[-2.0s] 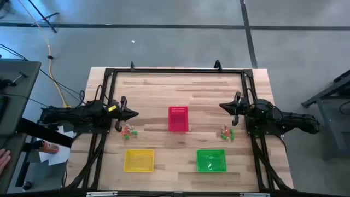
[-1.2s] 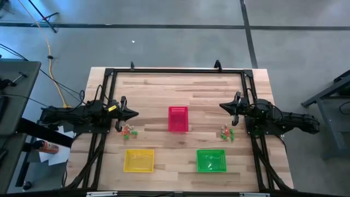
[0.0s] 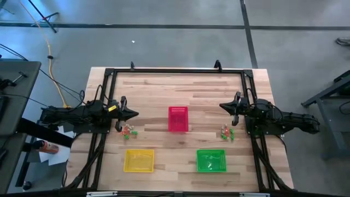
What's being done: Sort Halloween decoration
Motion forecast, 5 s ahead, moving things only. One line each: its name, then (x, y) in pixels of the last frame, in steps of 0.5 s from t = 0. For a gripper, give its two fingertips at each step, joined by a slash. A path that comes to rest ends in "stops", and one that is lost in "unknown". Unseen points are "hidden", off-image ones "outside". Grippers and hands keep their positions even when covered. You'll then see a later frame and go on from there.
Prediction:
robot's right gripper: (220, 105)/(220, 105) (220, 105)/(220, 105) (220, 105)/(220, 105) (221, 103)/(221, 103) (225, 91)/(225, 91) (216, 99)/(219, 97) (233, 128)/(237, 127) (228, 130)/(231, 129) stops

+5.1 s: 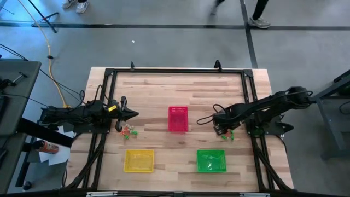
orange pumpkin decoration: (227, 131) (227, 131) (227, 131) (227, 131) (227, 131) hidden hidden hidden hidden (195, 97) (182, 109)
green wrapped decoration: (231, 131) (231, 131) (231, 131) (232, 132) (232, 132) hidden hidden (213, 131) stops
robot's right gripper: (225, 131)/(231, 128) (225, 132)/(231, 129) (225, 131)/(230, 128) (226, 131)/(229, 129) (228, 130)/(231, 129) (226, 126)/(228, 125) (217, 125)/(218, 124) (205, 120)/(206, 118) (198, 97)/(198, 95) (197, 97)/(197, 95) (180, 109)/(181, 106)

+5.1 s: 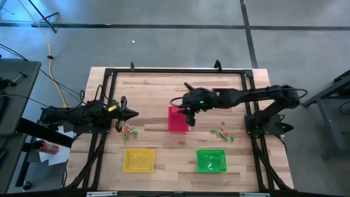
orange pumpkin decoration: (178, 112) hidden hidden hidden hidden (179, 122) stops
robot's left gripper: (139, 115)/(139, 115) (139, 115)/(139, 115) (139, 114)/(139, 114) (139, 114)/(139, 114) (139, 114)/(139, 114) (136, 111)/(136, 111) (137, 110)/(137, 110) (136, 103)/(136, 103) (125, 112)/(129, 116) (118, 127)/(121, 132) (118, 129)/(121, 135)
robot's right gripper: (178, 112)/(179, 109) (179, 121)/(179, 118) (179, 122)/(179, 119) (180, 124)/(181, 117) (180, 110)/(182, 102) (193, 107)/(195, 99) (201, 115)/(204, 111) (200, 109)/(203, 106) stops

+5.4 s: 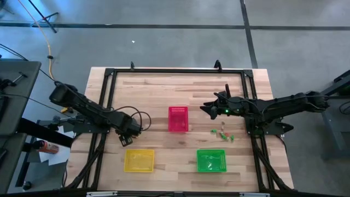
robot's left gripper: (121, 131)/(124, 136) (121, 130)/(123, 136) (120, 132)/(122, 138) (121, 132)/(123, 138) (120, 133)/(122, 138) (120, 133)/(122, 138) (120, 135)/(121, 137) (120, 135)/(121, 137) (115, 132)/(116, 135) (148, 127)/(149, 129) (174, 104)/(174, 107)
robot's right gripper: (200, 107)/(204, 104) (200, 107)/(204, 104) (200, 107)/(204, 104) (200, 107)/(204, 104) (200, 107)/(204, 104) (200, 107)/(204, 104) (200, 107)/(204, 105) (200, 107)/(204, 105) (201, 108)/(204, 105) (200, 107)/(203, 104) (203, 97)/(203, 90)

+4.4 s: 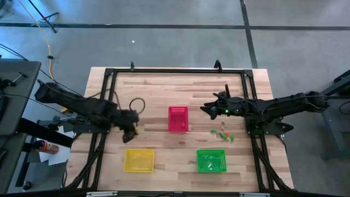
orange pumpkin decoration: hidden (169, 108) (172, 107) (175, 105) (178, 103) hidden hidden (183, 125) stops
robot's left gripper: (138, 130)/(139, 133) (171, 106)/(171, 109) (183, 102)/(184, 105) (183, 103)/(183, 106) (178, 103)/(178, 106) (178, 116)/(178, 119) (177, 117)/(177, 120) (175, 115)/(175, 121) (178, 100)/(179, 107) (168, 105)/(169, 111) (167, 106)/(168, 112)
robot's right gripper: (200, 107)/(204, 104) (201, 98)/(202, 92) (199, 107)/(200, 98) (198, 106)/(200, 97) (198, 103)/(201, 94) (199, 99)/(203, 91) (199, 99)/(203, 91) (199, 99)/(203, 91) (199, 100)/(202, 92) (196, 104)/(198, 96) (191, 107)/(193, 99)

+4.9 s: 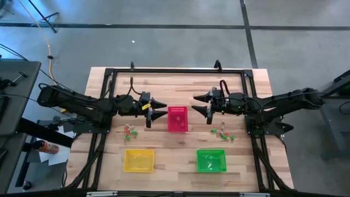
robot's right gripper: (192, 106)/(194, 98) (204, 124)/(208, 120) (224, 135)/(232, 135) (224, 133)/(232, 134) (222, 134)/(230, 135) (222, 137)/(230, 136) (225, 134)/(233, 133) (222, 130)/(229, 130) (226, 134)/(234, 133) stops

